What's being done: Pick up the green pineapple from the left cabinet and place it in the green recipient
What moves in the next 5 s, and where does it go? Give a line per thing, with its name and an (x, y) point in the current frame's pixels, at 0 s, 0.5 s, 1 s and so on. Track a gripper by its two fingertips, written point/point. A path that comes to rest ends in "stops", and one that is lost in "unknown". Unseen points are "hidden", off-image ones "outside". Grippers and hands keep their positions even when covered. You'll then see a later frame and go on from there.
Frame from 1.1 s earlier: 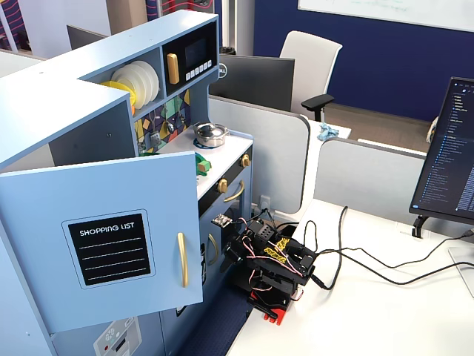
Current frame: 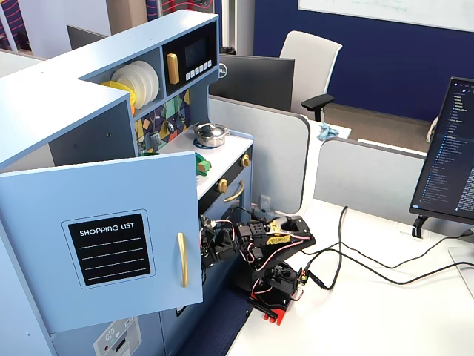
black robot gripper: (185, 269)/(187, 263) (159, 260)/(160, 245) (141, 260)/(142, 240) (127, 258)/(129, 239) (117, 256)/(119, 241) (127, 246)/(129, 234) (161, 221)/(164, 209) (162, 175)/(167, 165) (143, 157)/(150, 149) (140, 163)/(146, 152) (164, 167)/(171, 156)

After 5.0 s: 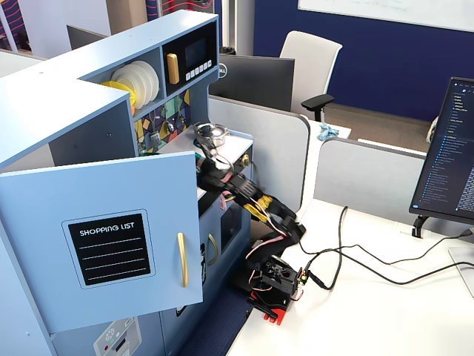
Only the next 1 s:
black robot gripper: (164, 167)/(171, 156) (193, 220)/(197, 214) (221, 272)/(224, 271)

